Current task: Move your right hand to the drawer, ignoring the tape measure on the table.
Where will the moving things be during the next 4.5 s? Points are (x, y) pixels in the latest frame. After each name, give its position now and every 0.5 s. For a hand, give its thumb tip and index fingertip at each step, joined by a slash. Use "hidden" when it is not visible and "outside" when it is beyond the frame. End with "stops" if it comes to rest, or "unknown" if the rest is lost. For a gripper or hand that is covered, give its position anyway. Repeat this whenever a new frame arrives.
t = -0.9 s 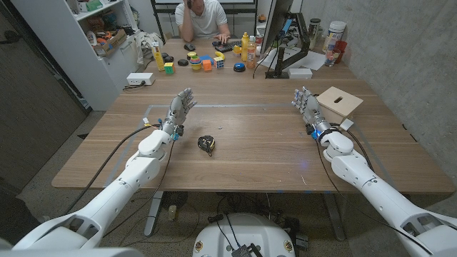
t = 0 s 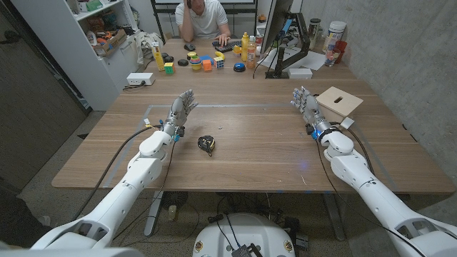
left robot hand: (198, 104)/(191, 90) (199, 104)/(192, 91) (200, 103)/(194, 90) (201, 102)/(196, 88) (203, 102)/(198, 88) (205, 102)/(199, 88) stops
right robot hand: (291, 102)/(296, 89) (294, 92)/(296, 79) (300, 78)/(300, 67) (305, 67)/(310, 63) (312, 62)/(323, 60) (316, 64)/(333, 58) (317, 70)/(336, 64) (319, 77)/(338, 72) (323, 82)/(342, 80) (326, 86)/(344, 84)

